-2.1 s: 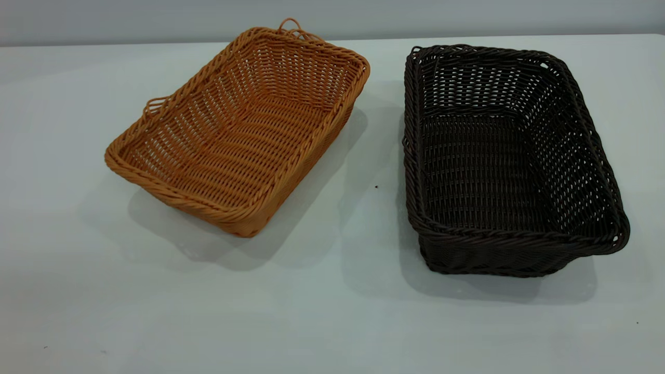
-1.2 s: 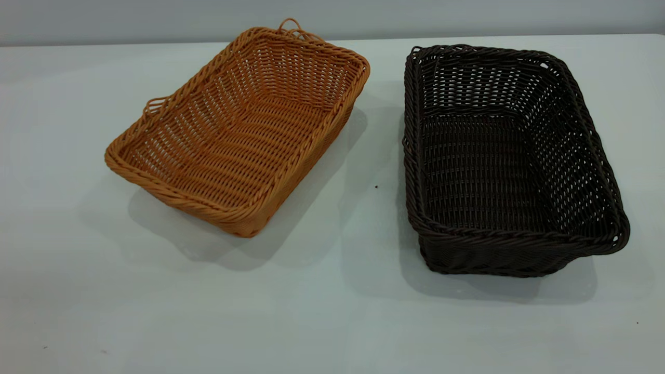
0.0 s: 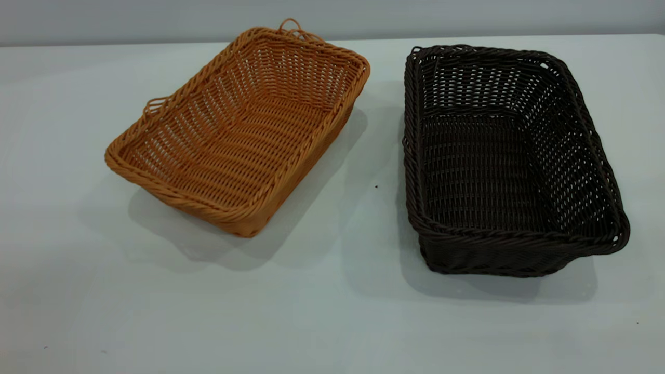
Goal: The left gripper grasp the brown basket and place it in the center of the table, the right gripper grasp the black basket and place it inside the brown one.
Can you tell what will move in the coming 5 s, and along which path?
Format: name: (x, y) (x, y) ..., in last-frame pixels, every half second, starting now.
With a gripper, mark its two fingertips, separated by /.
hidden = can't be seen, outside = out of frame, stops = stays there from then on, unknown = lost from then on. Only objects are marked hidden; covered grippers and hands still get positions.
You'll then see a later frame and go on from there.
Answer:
brown wicker basket: (241, 131) (241, 131) (241, 131) (241, 131) (241, 131) (241, 131) (241, 131) (241, 133) (242, 139) (243, 140) (248, 146)
black wicker basket: (509, 160) (509, 160) (509, 160) (509, 160) (509, 160) (509, 160) (509, 160) (506, 159) (495, 156) (499, 136) (556, 25)
robot's left gripper: outside outside outside/(4, 1) outside outside (52, 16)/(99, 13) (153, 67)/(188, 71) (193, 124)/(221, 130) (202, 131)/(215, 133) (205, 132)/(216, 134) (216, 129)/(226, 133)
robot's right gripper: outside outside (559, 133)/(606, 172) (423, 216)/(461, 271) (446, 216)/(476, 267) (480, 230)/(504, 277) (485, 231)/(508, 274) (494, 233)/(515, 269) (508, 253)/(516, 266) (526, 222)/(530, 229) (632, 77)/(637, 84)

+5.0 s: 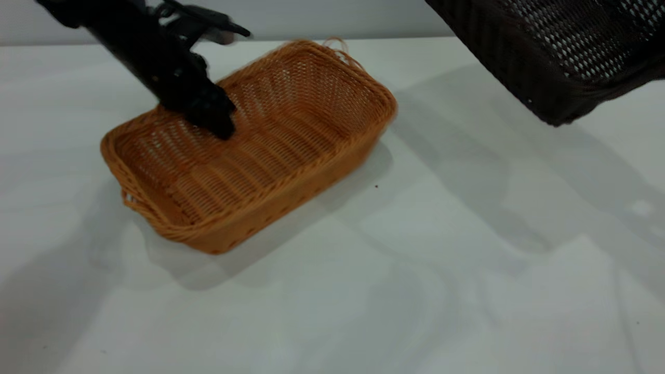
brown wicker basket: (248, 146) (278, 158) (308, 170) (329, 177) stops
black wicker basket: (561, 16) (569, 10) (577, 5) (582, 2) (585, 3) (552, 11) (353, 61) (325, 118) (334, 148) stops
robot's left gripper: (220, 128)/(230, 133) (318, 130)/(319, 143) (329, 132)/(330, 145) (326, 132)/(330, 151) (338, 28)/(345, 60) outside outside stops
robot's right gripper: (632, 73)/(636, 80) (640, 18)/(643, 27) outside/(647, 8) outside/(646, 7) (649, 2)/(653, 10) outside (451, 58)/(457, 61) (455, 130)/(461, 131) (441, 136)/(465, 142) (456, 81)/(499, 89) outside

